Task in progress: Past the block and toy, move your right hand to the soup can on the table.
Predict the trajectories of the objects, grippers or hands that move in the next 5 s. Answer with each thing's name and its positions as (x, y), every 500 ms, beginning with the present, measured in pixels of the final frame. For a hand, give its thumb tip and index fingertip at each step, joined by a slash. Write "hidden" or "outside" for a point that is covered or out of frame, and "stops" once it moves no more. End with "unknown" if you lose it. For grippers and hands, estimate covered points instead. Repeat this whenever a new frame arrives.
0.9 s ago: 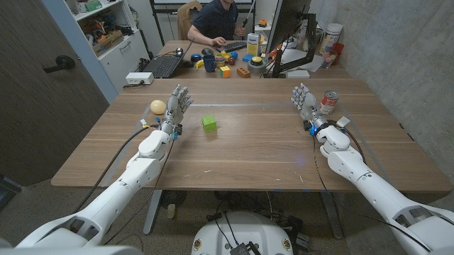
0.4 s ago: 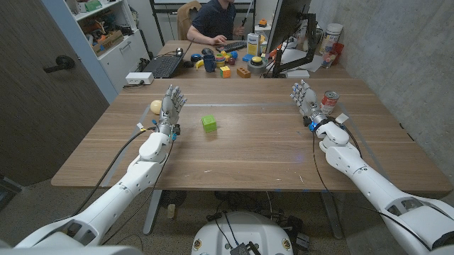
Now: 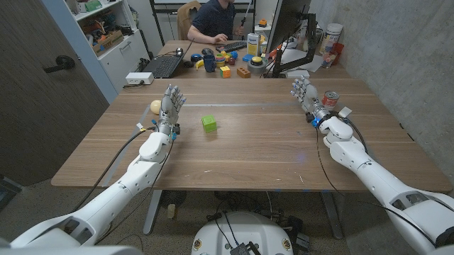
right robot hand: (302, 76)/(296, 79) (301, 67)/(296, 72) (299, 62)/(300, 57) (298, 55)/(300, 51) (296, 56)/(300, 47) (301, 65)/(305, 51) (306, 74)/(310, 56) (311, 81)/(315, 63) (314, 87)/(319, 71) (314, 91)/(320, 77) (315, 95)/(321, 82)
human hand on the left: (226, 38)/(227, 42) (236, 32)/(239, 33) (240, 37)/(243, 39) (211, 39)/(208, 41) (208, 39)/(206, 41) (208, 39)/(206, 41) (208, 40)/(206, 42) (209, 40)/(206, 42) (209, 39)/(207, 42) (221, 34)/(224, 35) (221, 43)/(221, 47)
human hand on the right: (241, 28)/(244, 29) (240, 29)/(243, 31) (239, 31)/(242, 33) (237, 35)/(240, 39) (236, 36)/(239, 40) (235, 36)/(238, 40) (234, 37)/(237, 40) (234, 37)/(237, 40) (234, 37)/(237, 39) (244, 31)/(247, 33) (239, 34)/(242, 37)

